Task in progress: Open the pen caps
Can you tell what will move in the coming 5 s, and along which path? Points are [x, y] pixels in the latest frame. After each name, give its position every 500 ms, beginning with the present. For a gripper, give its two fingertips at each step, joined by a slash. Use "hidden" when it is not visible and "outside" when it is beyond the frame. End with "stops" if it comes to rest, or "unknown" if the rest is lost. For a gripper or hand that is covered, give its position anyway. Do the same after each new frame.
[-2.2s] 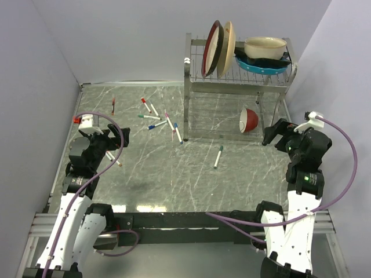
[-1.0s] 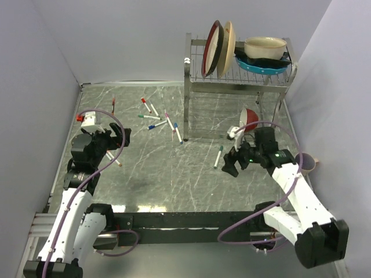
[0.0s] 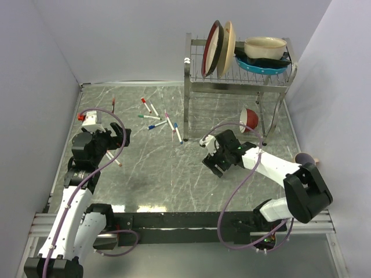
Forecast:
white marker with green tip: hidden hidden [208, 156] [205, 159] [199, 164] [193, 168] [194, 168] [199, 169] [200, 170] [198, 170] hidden
dark green pen cap: hidden hidden [202, 149] [197, 153] [189, 158] [183, 162] hidden hidden hidden hidden hidden
robot's left gripper: [111, 131]/[129, 129] [111, 131]/[130, 130] [111, 131]/[130, 130] [119, 131]/[135, 129] [158, 162]/[165, 152] [177, 162]/[183, 152] [187, 158]/[187, 157] [194, 160]/[194, 160] [185, 156]/[185, 155] [150, 156]/[150, 155] [148, 167]/[149, 165]
robot's right gripper: [214, 172]/[223, 160] [211, 165]/[220, 158] [214, 164]/[217, 162] [213, 165]/[214, 164] [205, 169]/[206, 168] [200, 173]/[201, 172] [199, 173]/[200, 172] [197, 178]/[201, 170] [191, 171]/[192, 170] [201, 170]/[202, 169] [212, 165]/[214, 163]

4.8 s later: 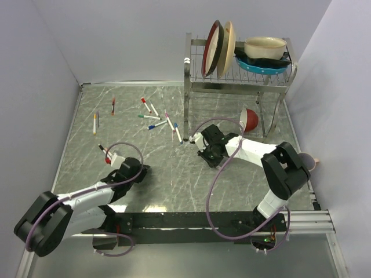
dark green pen cap: hidden [152, 167] [159, 156] [160, 155] [160, 155] [160, 155] [160, 155] [160, 155] hidden [160, 155] [160, 155]
white marker with orange tip: [114, 158] [114, 158] hidden hidden hidden hidden hidden [149, 145] [180, 152] [195, 151] [196, 155]
orange pen cap: [107, 150] [107, 150] hidden hidden hidden hidden hidden [147, 135] [180, 142] [193, 142] [191, 145]
robot's left gripper: [148, 167]/[148, 167] [147, 168]/[149, 165] [131, 168]/[143, 155] [114, 162]/[124, 149] [112, 167]/[120, 158] [116, 164]/[119, 162] [123, 159]/[124, 158] [153, 157]/[154, 156] [183, 164]/[183, 164] [200, 164]/[200, 164] [199, 164]/[201, 164]
robot's right gripper: [211, 165]/[212, 164] [212, 165]/[216, 160] [209, 161]/[215, 154] [209, 160]/[214, 152] [208, 160]/[214, 152] [208, 160]/[213, 151] [206, 160]/[211, 151] [198, 167]/[201, 158] [194, 165]/[198, 161] [191, 158]/[194, 156] [193, 158]/[193, 158]

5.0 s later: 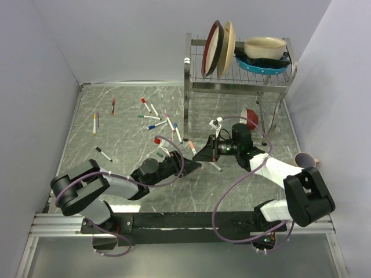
white marker with orange tip: [196, 155] [195, 160] [195, 166] [193, 166] [196, 167] [205, 167] stops
orange pen cap: [191, 145] [186, 150] [187, 159] hidden hidden [150, 166] [155, 158] stops
robot's left gripper: [198, 164]/[201, 164] [183, 154]/[190, 154] [184, 154]/[188, 153] [181, 150]/[181, 150] [147, 145]/[147, 145] [148, 164]/[148, 163] [151, 164]/[155, 159] [140, 163]/[150, 152] [109, 157]/[118, 145] [106, 162]/[114, 153] [106, 158]/[108, 156]
robot's right gripper: [193, 158]/[193, 158] [191, 163]/[191, 162] [191, 169]/[191, 168] [187, 166]/[187, 165] [193, 169]/[194, 168] [203, 168]/[204, 167] [205, 168]/[208, 165] [205, 164]/[208, 160] [203, 160]/[206, 156] stops

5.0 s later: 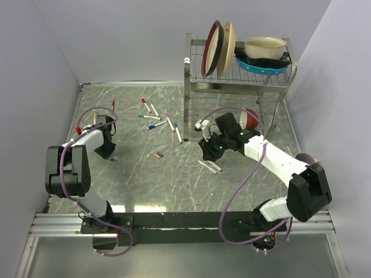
white marker with black tip: [104, 155] [131, 141] [171, 147] [195, 156] [203, 156] [203, 154] [202, 154] [203, 160] [203, 162] [202, 160] [196, 160]
black pen cap: hidden [133, 129] [170, 137] [195, 145] [204, 146] [203, 143] [200, 143] hidden hidden hidden hidden
robot's left gripper: [106, 157]/[108, 156] [128, 141]/[128, 141] [175, 157]/[175, 157] [197, 165]/[197, 165] [204, 162]/[204, 162] [203, 159]/[203, 159] [198, 152]/[206, 163] [199, 141]/[207, 145] [203, 146]/[208, 148] [206, 146]/[206, 147] [169, 141]/[169, 141]
robot's right gripper: [204, 159]/[206, 155] [202, 158]/[204, 153] [196, 171]/[195, 163] [199, 161]/[198, 154] [200, 156]/[198, 152] [198, 155]/[198, 153] [197, 154]/[197, 154] [197, 164]/[197, 164] [197, 164]/[197, 164] [198, 161]/[198, 161] [190, 161]/[190, 161]

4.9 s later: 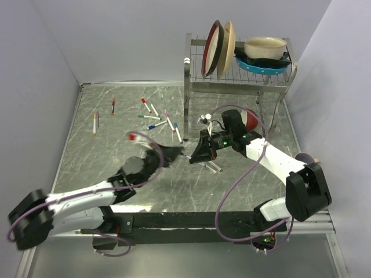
white marker with black tip: [194, 160] [209, 164] [212, 164] [212, 164] stops
black pen cap: hidden [148, 164] [146, 172] [153, 165] [155, 162] stops
robot's left gripper: [181, 146]/[182, 146] [146, 160]/[146, 159] [143, 169]/[144, 168] [149, 163]/[152, 159] [144, 164]/[151, 154] [137, 144]/[151, 135] [143, 125]/[157, 125] [144, 128]/[154, 131] [148, 127]/[151, 128] [148, 132]/[149, 132] [146, 145]/[147, 145]
robot's right gripper: [190, 160]/[190, 160] [201, 165]/[201, 165] [211, 164]/[211, 164] [211, 164]/[211, 164] [210, 165]/[212, 163] [208, 162]/[210, 160] [208, 162]/[209, 159] [207, 162]/[209, 159] [207, 162]/[209, 159] [207, 163]/[209, 160] [203, 167]/[204, 161]

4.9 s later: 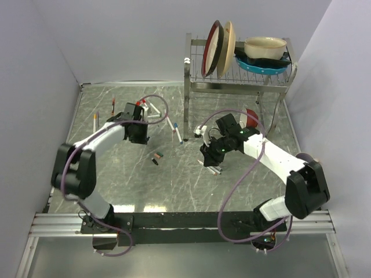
white marker with blue tip: hidden hidden [199, 186] [203, 186] [202, 182] [199, 172] [196, 164] [195, 162] hidden [213, 163] [213, 163]
blue pen cap: hidden hidden [190, 191] [194, 190] [191, 184] [188, 170] [185, 157] [187, 156] hidden hidden hidden
robot's left gripper: [145, 143]/[147, 143] [168, 174]/[169, 175] [188, 195]/[189, 195] [192, 194]/[193, 194] [178, 172]/[188, 174] [175, 156]/[182, 154] [183, 152]/[188, 150] [188, 151]/[188, 151] [148, 134]/[148, 133] [144, 159]/[145, 158] [146, 167]/[147, 165]
robot's right gripper: [204, 166]/[205, 161] [207, 185]/[204, 171] [206, 191]/[201, 178] [200, 190]/[200, 190] [196, 182]/[196, 182] [190, 167]/[190, 167] [188, 161]/[188, 161] [188, 159]/[188, 159] [191, 167]/[191, 167] [209, 162]/[209, 162] [211, 164]/[211, 163]

